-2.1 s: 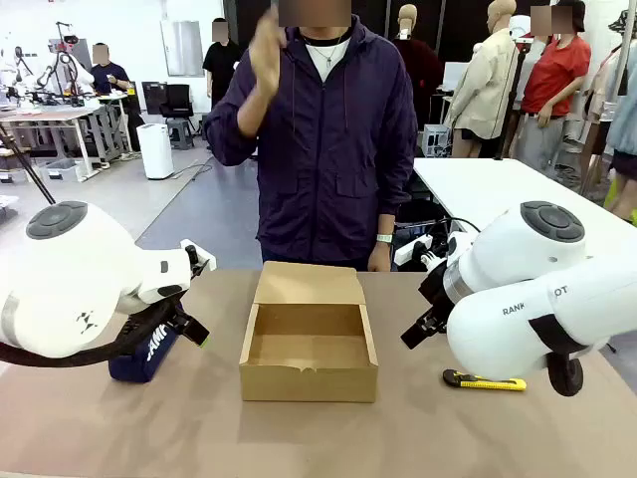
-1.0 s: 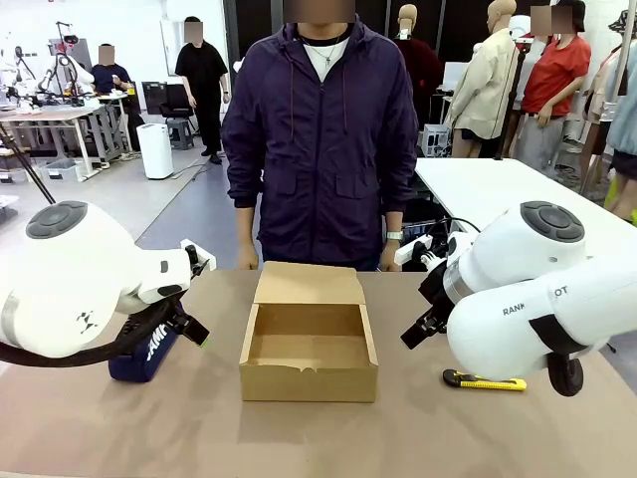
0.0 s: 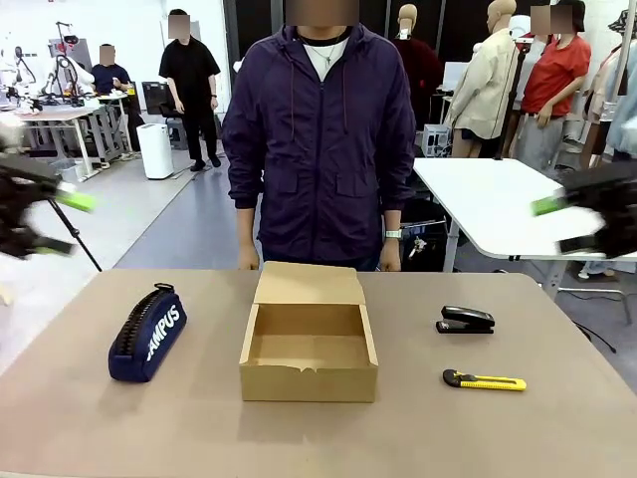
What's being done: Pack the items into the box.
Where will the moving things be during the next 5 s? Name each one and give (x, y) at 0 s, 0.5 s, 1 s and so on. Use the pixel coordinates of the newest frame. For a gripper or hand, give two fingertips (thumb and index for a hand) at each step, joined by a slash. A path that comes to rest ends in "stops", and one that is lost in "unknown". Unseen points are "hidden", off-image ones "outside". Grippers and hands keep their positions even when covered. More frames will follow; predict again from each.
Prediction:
hand on the left: (257, 268)/(251, 276) (253, 267)/(247, 275) (263, 266)/(257, 274) (251, 267)/(245, 273) (231, 267)/(226, 274) (241, 267)/(235, 275) (251, 268)/(245, 276) (259, 267)/(253, 276) (265, 267)/(259, 276) stops
hand on the right: (382, 269)/(387, 275) (383, 269)/(388, 275) (415, 254)/(441, 270) (419, 269)/(450, 290) (411, 267)/(443, 286) (395, 266)/(417, 279) (380, 266)/(391, 273) (374, 267)/(382, 272) (376, 269)/(382, 276) (378, 271)/(383, 279) (369, 271)/(375, 279)
robot's left gripper: (83, 207)/(67, 249) outside outside outside stops
robot's right gripper: (565, 246)/(544, 207) outside outside outside outside (528, 288)/(496, 260) (521, 286)/(485, 288) (524, 293)/(487, 296) (496, 298)/(463, 303) (488, 298)/(466, 307) (486, 296)/(501, 312)

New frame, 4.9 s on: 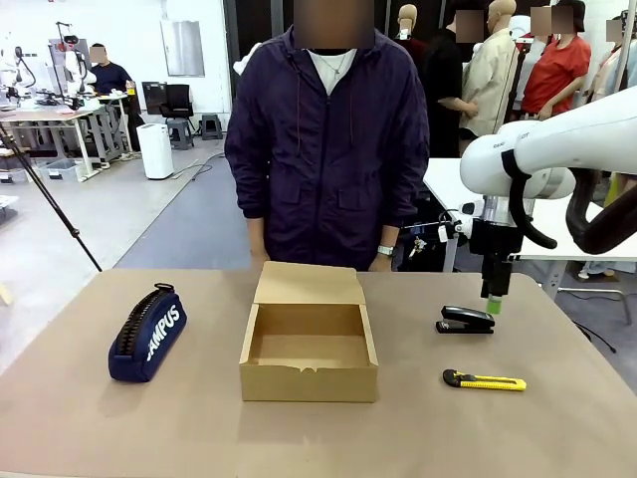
black stapler: (466, 320) (466, 320) (466, 320) (466, 320) (466, 320) (468, 325) (471, 329) (486, 311) (509, 280) (522, 265) (457, 256)
robot's right gripper: (487, 297)/(494, 312) (474, 290)/(507, 307) (471, 287)/(500, 306) (462, 299)/(479, 322) (458, 324)/(472, 345) (459, 327)/(469, 343) (461, 332)/(466, 340) (463, 335)/(468, 342) (497, 284)/(500, 289) (508, 272)/(510, 277) (471, 263)/(472, 268)

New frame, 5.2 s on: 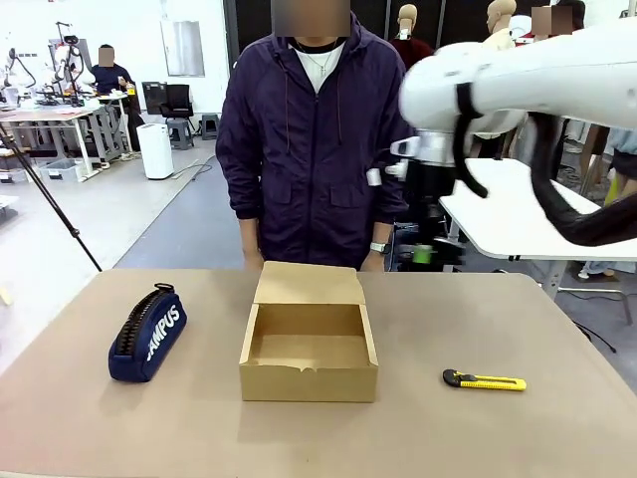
black stapler: (431, 253) (352, 278) (307, 303) (315, 330) (318, 351) (318, 357) stops
hand on the left: (262, 267)/(256, 276) (264, 267)/(258, 276) (265, 267)/(259, 276) (266, 268)/(260, 277) (267, 268)/(261, 277) (267, 267)/(261, 276) (269, 267)/(263, 276) (273, 266)/(268, 276) (280, 266)/(274, 275) (286, 256)/(280, 265) (292, 210)/(286, 216)
hand on the right: (361, 270)/(367, 279) (363, 270)/(369, 279) (364, 270)/(370, 279) (365, 271)/(371, 280) (366, 271)/(372, 280) (368, 271)/(374, 280) (369, 271)/(375, 280) (373, 271)/(378, 280) (379, 271)/(384, 280) (382, 271)/(387, 280) (376, 271)/(382, 280)
robot's right gripper: (415, 255)/(416, 261) (312, 267)/(309, 274) (303, 314)/(300, 324) (309, 347)/(307, 357) (311, 341)/(307, 357) (316, 313)/(310, 336) (373, 253)/(361, 260) (485, 250)/(473, 226) (551, 269)/(557, 235) stops

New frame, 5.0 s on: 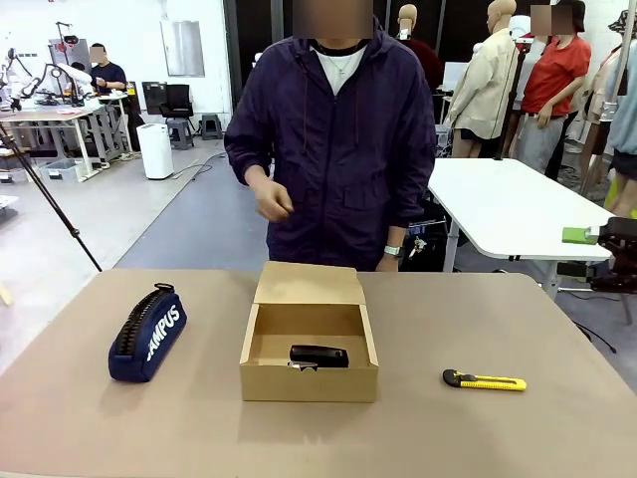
hand on the left: (292, 210)/(286, 216) (206, 259)/(172, 275) (204, 260)/(170, 276) (205, 258)/(171, 273) (207, 254)/(174, 269) (238, 256)/(231, 263) (261, 268)/(255, 276) (264, 268)/(258, 276) (269, 267)/(263, 276) stops
hand on the right: (376, 271)/(382, 280) (357, 269)/(364, 278) (354, 268)/(361, 277) (352, 268)/(359, 277) (351, 268)/(358, 277) (354, 269)/(361, 278) (361, 270)/(367, 279) (369, 271)/(375, 280) (373, 271)/(379, 280) stops
robot's left gripper: outside outside outside (26, 215)/(5, 265) (148, 280)/(100, 291) (136, 291)/(88, 286) (144, 298)/(100, 293) (161, 315)/(122, 310) (164, 340)/(126, 333) (158, 342)/(135, 338) (147, 336)/(143, 336)

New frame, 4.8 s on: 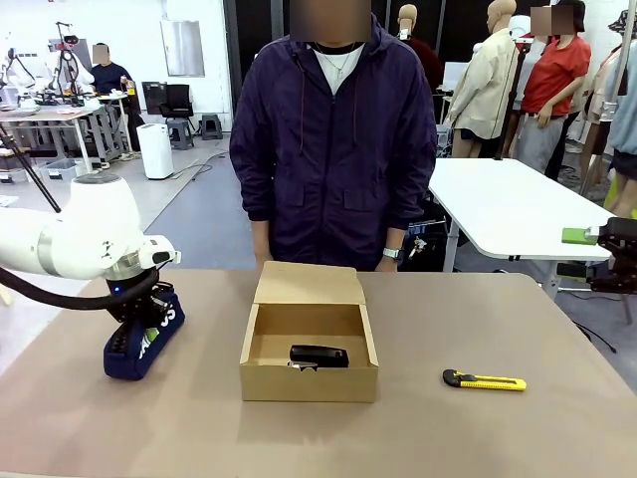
navy CAMPUS pencil case: (143, 335) (135, 330) (105, 295) (78, 262) (90, 261) (222, 255) (286, 279) (309, 299) (309, 339) (309, 348) (308, 348)
robot's left gripper: (152, 338)/(140, 336) (143, 335)/(140, 335) (116, 297)/(113, 297) (81, 264)/(77, 264) (101, 264)/(97, 264) (233, 253)/(231, 252) (301, 291)/(300, 289) (312, 300)/(311, 298) (306, 343)/(306, 341) (308, 356)/(308, 353) (309, 363)/(307, 346)

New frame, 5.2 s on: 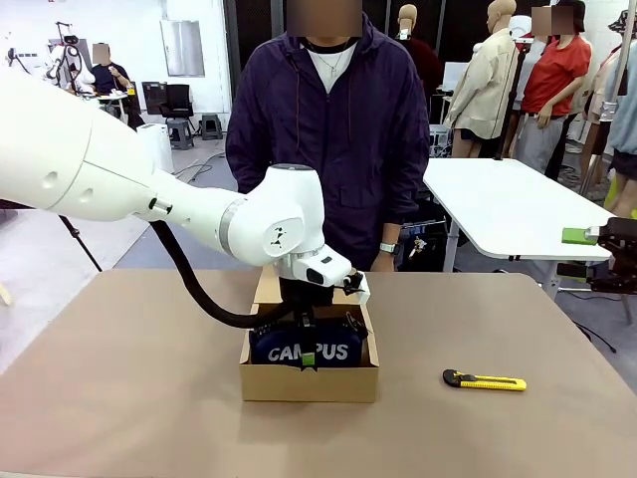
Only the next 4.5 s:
hand on the left: (272, 267)/(266, 276) (272, 267)/(266, 276) (272, 267)/(266, 276) (272, 267)/(266, 276) (274, 267)/(268, 276) (274, 267)/(268, 276) (268, 267)/(262, 276) (255, 267)/(249, 276) (244, 268)/(239, 276) (242, 268)/(236, 276)
hand on the right: (371, 270)/(377, 279) (370, 270)/(376, 279) (372, 270)/(377, 279) (373, 270)/(379, 279) (375, 270)/(381, 279) (377, 255)/(377, 266) (398, 265)/(409, 283) (427, 303)/(462, 327) (424, 304)/(460, 328) (421, 295)/(455, 318)
robot's left gripper: (310, 360)/(308, 338) (313, 320)/(305, 296) (247, 209)/(234, 216) (91, 203)/(79, 233) (66, 210)/(57, 246) stops
robot's right gripper: (555, 269)/(561, 236) (555, 269)/(561, 236) (556, 269)/(561, 236) (556, 269)/(562, 236) (556, 269)/(562, 236) (556, 269)/(562, 236) (556, 269)/(562, 236) (556, 269)/(562, 236) (524, 301)/(510, 277) (526, 330)/(495, 339)

